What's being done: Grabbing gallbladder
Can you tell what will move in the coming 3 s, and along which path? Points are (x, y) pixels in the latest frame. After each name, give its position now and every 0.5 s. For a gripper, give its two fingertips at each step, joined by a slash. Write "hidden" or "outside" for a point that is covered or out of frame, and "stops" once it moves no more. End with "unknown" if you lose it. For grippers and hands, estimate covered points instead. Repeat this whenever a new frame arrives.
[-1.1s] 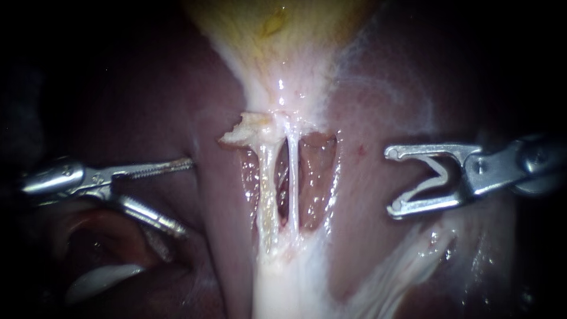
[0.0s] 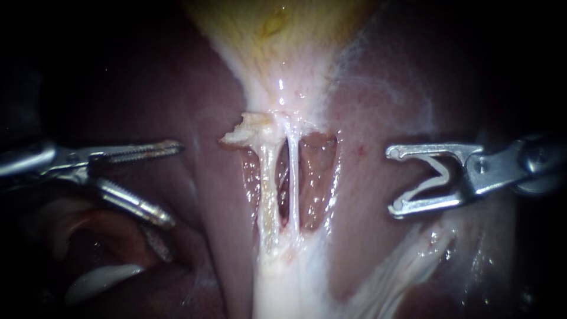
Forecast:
left gripper: (182, 145)/(173, 225) (209, 118)/(203, 195) (228, 113)/(226, 174) (242, 122)/(243, 158) (256, 132)/(260, 142) (233, 123)/(236, 132) (210, 114)/(213, 123)

